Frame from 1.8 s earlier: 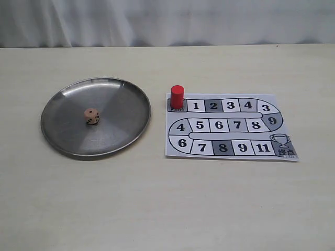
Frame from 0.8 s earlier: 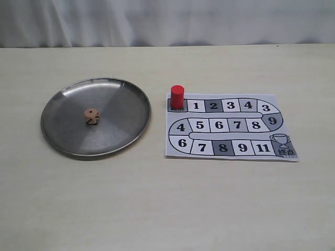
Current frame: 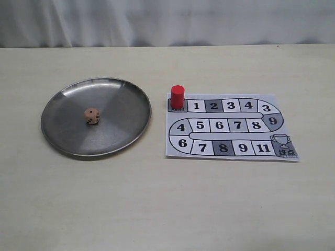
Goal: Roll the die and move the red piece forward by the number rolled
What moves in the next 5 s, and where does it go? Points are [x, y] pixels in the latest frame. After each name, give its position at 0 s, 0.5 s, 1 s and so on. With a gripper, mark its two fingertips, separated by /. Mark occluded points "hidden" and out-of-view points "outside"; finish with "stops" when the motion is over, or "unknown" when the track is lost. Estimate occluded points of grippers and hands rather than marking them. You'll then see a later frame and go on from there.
wooden die: [92, 116] [92, 116] [92, 116] hidden hidden [216, 68] [257, 107] [294, 118] [308, 120] stops
robot's right gripper: outside [240, 82]/[242, 82] [143, 96]/[145, 95] [75, 117]/[100, 101] [85, 117]/[98, 108] [205, 65]/[221, 60] [208, 108]/[240, 99] [240, 74]/[246, 72] [310, 81]/[312, 81] outside [326, 146]/[328, 146]

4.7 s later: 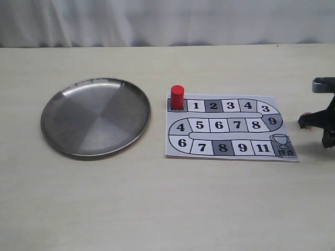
red cylindrical game piece: [177, 97] [177, 97] [177, 97] [177, 97] [177, 97] [180, 97] [179, 82] [191, 65] [194, 90] [205, 75] [219, 57]
robot's right gripper: [328, 145]/[330, 145] [326, 146]/[328, 146] [314, 104]/[316, 105] [222, 73]/[234, 71] [165, 74]/[191, 65] [172, 98]/[185, 93] [171, 83]/[184, 78] [182, 65]/[196, 60] [188, 103]/[200, 98] [191, 91]/[204, 86] [209, 64]/[224, 59]

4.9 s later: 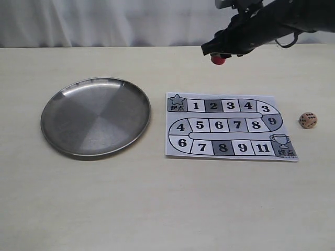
red cylindrical game piece: [219, 53] [217, 76] [216, 99] [227, 70] [231, 93] [253, 67] [262, 65] [257, 89] [262, 96] [266, 103] [268, 98]
robot's right gripper: [210, 53]/[225, 49] [207, 103]/[220, 98] [208, 100]/[221, 96] [217, 60]/[232, 54] [223, 104]/[236, 99] [231, 83]/[245, 78] [246, 102]/[260, 99] [248, 90]/[263, 87] [270, 44]/[287, 41] [258, 105]/[273, 103] [260, 97]/[275, 95]

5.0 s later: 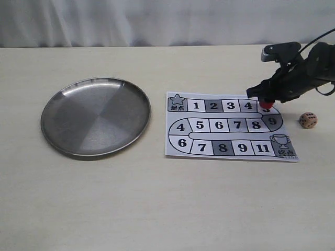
red cylindrical game piece: [268, 98] [278, 78] [277, 97] [274, 115] stops
robot's right gripper: [260, 97]/[275, 95] [275, 57]/[293, 54] [268, 106]/[285, 104] [265, 116]/[281, 113] [265, 119]/[281, 117] [260, 104]/[297, 99] outside outside outside outside outside

